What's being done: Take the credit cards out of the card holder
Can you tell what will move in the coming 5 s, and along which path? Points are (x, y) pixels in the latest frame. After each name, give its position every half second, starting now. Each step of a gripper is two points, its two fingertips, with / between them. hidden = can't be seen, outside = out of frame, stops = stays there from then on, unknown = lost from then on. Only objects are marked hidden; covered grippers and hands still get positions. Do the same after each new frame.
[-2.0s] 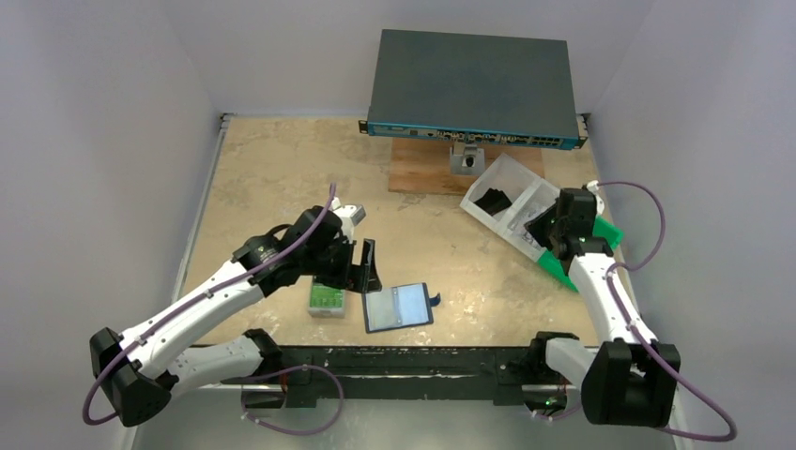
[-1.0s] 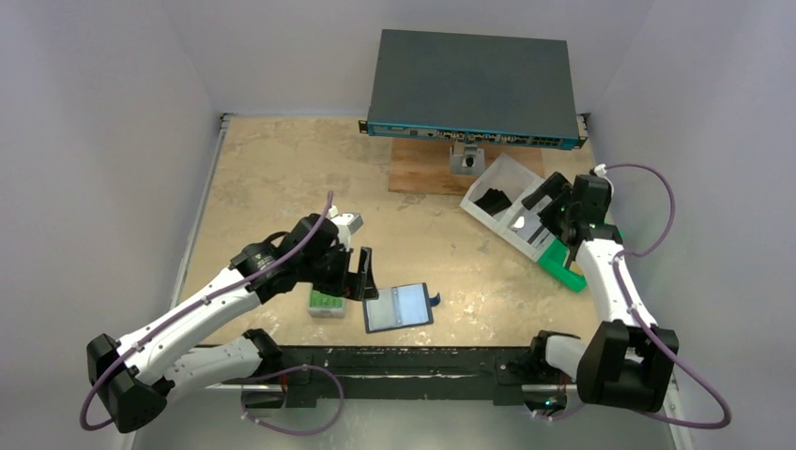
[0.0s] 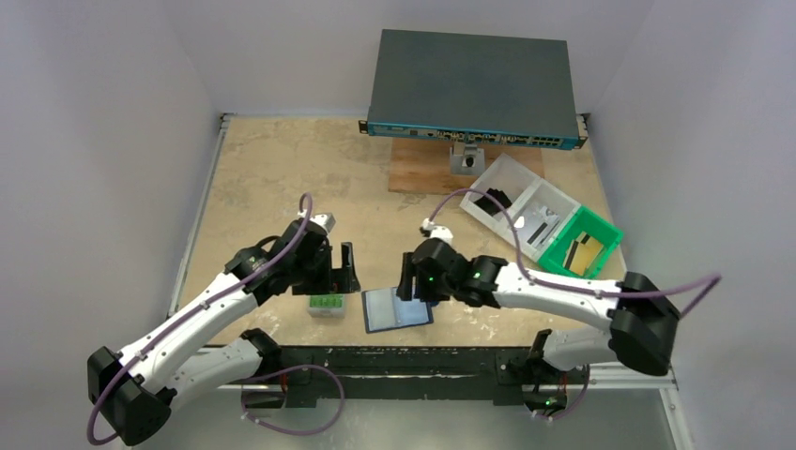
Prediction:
robot's left gripper: (325, 288)/(359, 286) (323, 287)/(357, 283) (325, 295)/(359, 291) (335, 299)/(360, 296) (354, 302)/(355, 302) (365, 310)/(365, 310) (372, 309)/(372, 309) (397, 302)/(397, 302) (394, 300)/(395, 300) (361, 297)/(362, 297) (358, 305)/(358, 305)
robot's right gripper: (399, 291)/(418, 291) (378, 307)/(396, 305) (376, 308)/(393, 305) (379, 307)/(383, 307) (381, 308)/(381, 308) (382, 308)/(382, 308) (384, 302)/(395, 302) (406, 291)/(418, 292) (407, 299)/(419, 299) (382, 302)/(394, 301) (371, 309)/(382, 308)

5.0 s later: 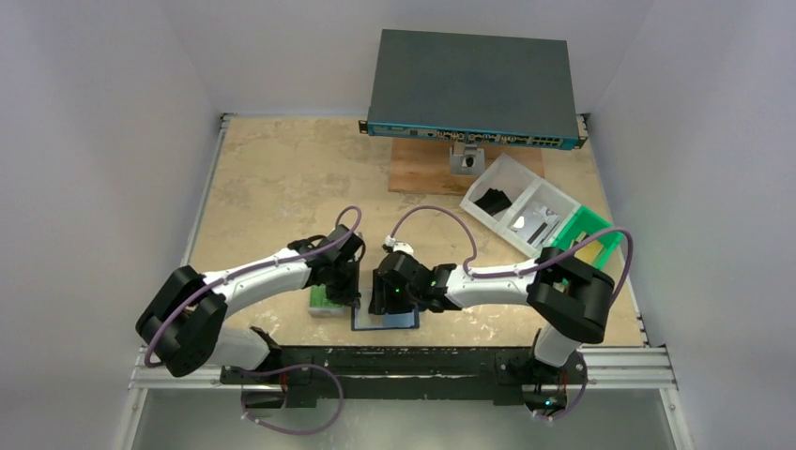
robot's left gripper: (359, 305)/(359, 305) (365, 305)/(365, 305) (378, 307)/(378, 307) (364, 305)/(365, 305) (366, 310)/(366, 310) (363, 301)/(363, 301) (373, 308)/(373, 308) (378, 308)/(378, 308) (380, 309)/(380, 309) (371, 309)/(371, 309) (379, 310)/(379, 310)
robot's right gripper: (370, 309)/(381, 309) (372, 308)/(383, 308) (384, 308)/(384, 308) (384, 307)/(384, 307) (387, 309)/(387, 309) (385, 309)/(385, 309) (385, 311)/(385, 311) (385, 296)/(391, 297) (389, 310)/(390, 310) stops

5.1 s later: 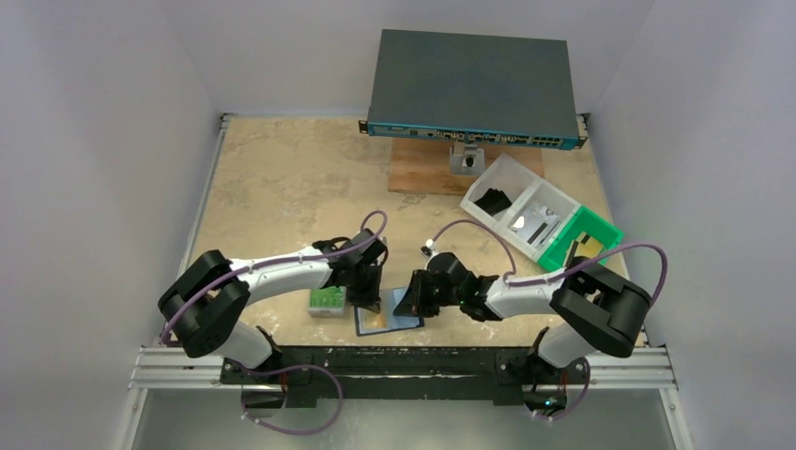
gold credit card: (374, 312) (374, 312) (374, 312) (375, 311) (376, 311) (378, 311) (385, 313) (387, 312) (391, 311) stops
robot's left gripper: (379, 310)/(379, 310) (396, 303)/(396, 303) (401, 306)/(401, 306) (371, 299)/(371, 299) (361, 307)/(361, 307) (367, 309)/(367, 309) (374, 310)/(374, 310) stops
robot's right gripper: (394, 311)/(395, 311) (401, 286)/(407, 287) (404, 292)/(410, 293) (387, 301)/(393, 302) (381, 307)/(388, 308) (380, 310)/(385, 311) (389, 312)/(394, 313) (394, 312)/(395, 313) (397, 313)/(397, 313) stops

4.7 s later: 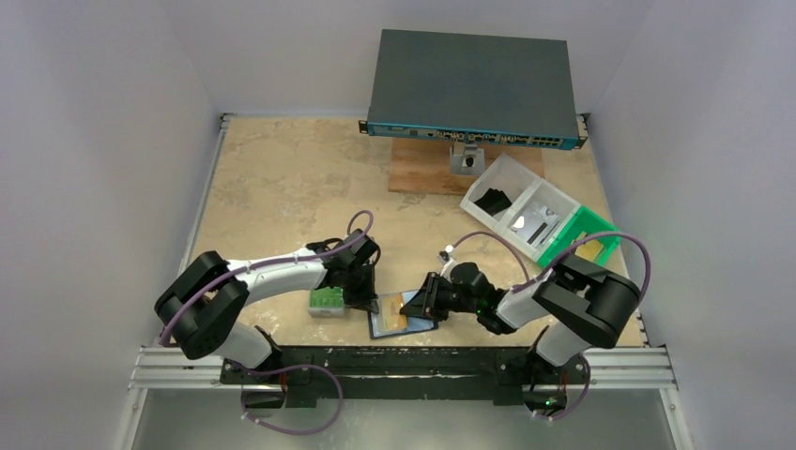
dark blue card holder: (403, 313) (403, 313) (403, 313) (403, 313) (402, 313) (388, 303) (384, 298) stops
gold credit card: (394, 311) (394, 311) (393, 312) (402, 310) (413, 305) (421, 298) (442, 283) hidden (578, 260) stops
robot's left gripper: (376, 310)/(376, 310) (376, 310)/(376, 310) (376, 310)/(376, 310) (376, 310)/(376, 310) (376, 310)/(376, 310) (383, 293)/(383, 293) (372, 282)/(390, 283) (372, 283)/(389, 285) (377, 283)/(393, 286) stops
robot's right gripper: (401, 311)/(403, 312) (404, 312)/(406, 313) (403, 314)/(403, 314) (410, 311)/(410, 311) (422, 307)/(422, 307) (429, 298)/(429, 298) (441, 283)/(441, 283) (491, 257)/(491, 257) (568, 232)/(568, 232) (592, 241)/(592, 241) (583, 236)/(590, 243)

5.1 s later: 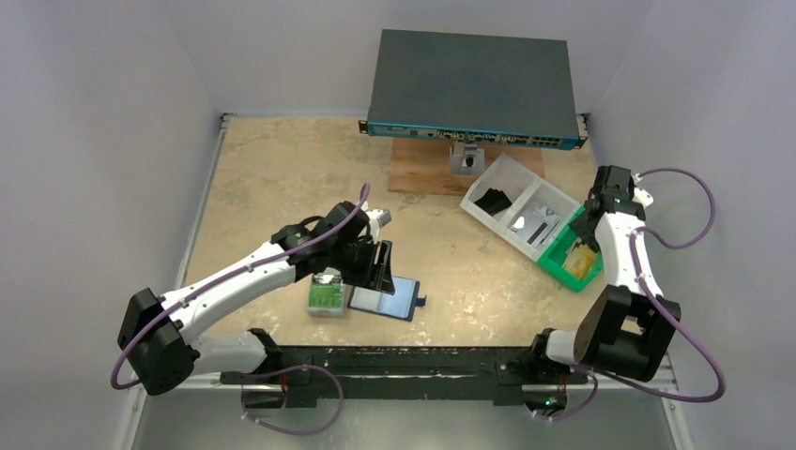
dark blue card holder: (384, 296) (384, 296) (384, 296) (388, 296) (407, 301) (421, 307) (421, 307) (423, 307) (410, 308) stops
robot's left gripper: (377, 287)/(393, 290) (368, 282)/(385, 285) (356, 294)/(373, 295) (359, 297)/(376, 297) (385, 305)/(397, 305) (390, 315)/(396, 314) (359, 305)/(365, 303) stops
robot's right gripper: (582, 235)/(590, 244) (553, 214)/(576, 232) (478, 238)/(502, 250) (447, 255)/(472, 263) (445, 258)/(470, 265) (423, 277)/(446, 280) (392, 303)/(418, 301) (394, 304)/(421, 302) (382, 308)/(407, 305) stops

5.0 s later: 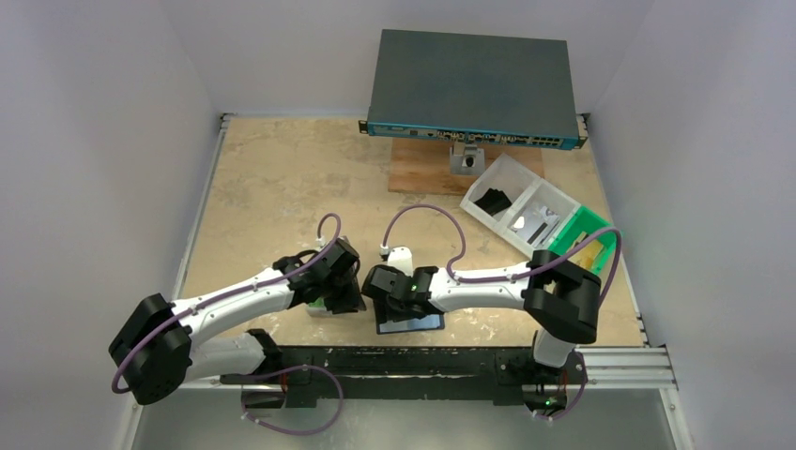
dark blue card holder: (409, 310) (398, 312) (398, 313) (403, 314) (404, 315) (404, 315) (404, 315) (404, 315) (401, 313) (394, 313) (384, 313)
robot's left gripper: (359, 309)/(364, 307) (362, 314)/(367, 312) (373, 311)/(375, 310) (379, 309)/(379, 309) (389, 306)/(389, 306) (410, 312)/(411, 312) (406, 300)/(407, 300) (367, 311)/(369, 311) stops
robot's right gripper: (383, 313)/(406, 309) (391, 312)/(393, 311) (394, 311)/(394, 311) (390, 308)/(393, 307) (393, 298)/(404, 298) (420, 289)/(434, 292) (414, 294)/(430, 295) (384, 304)/(401, 302) (379, 307)/(397, 304) (387, 307)/(389, 306) (377, 305)/(378, 304)

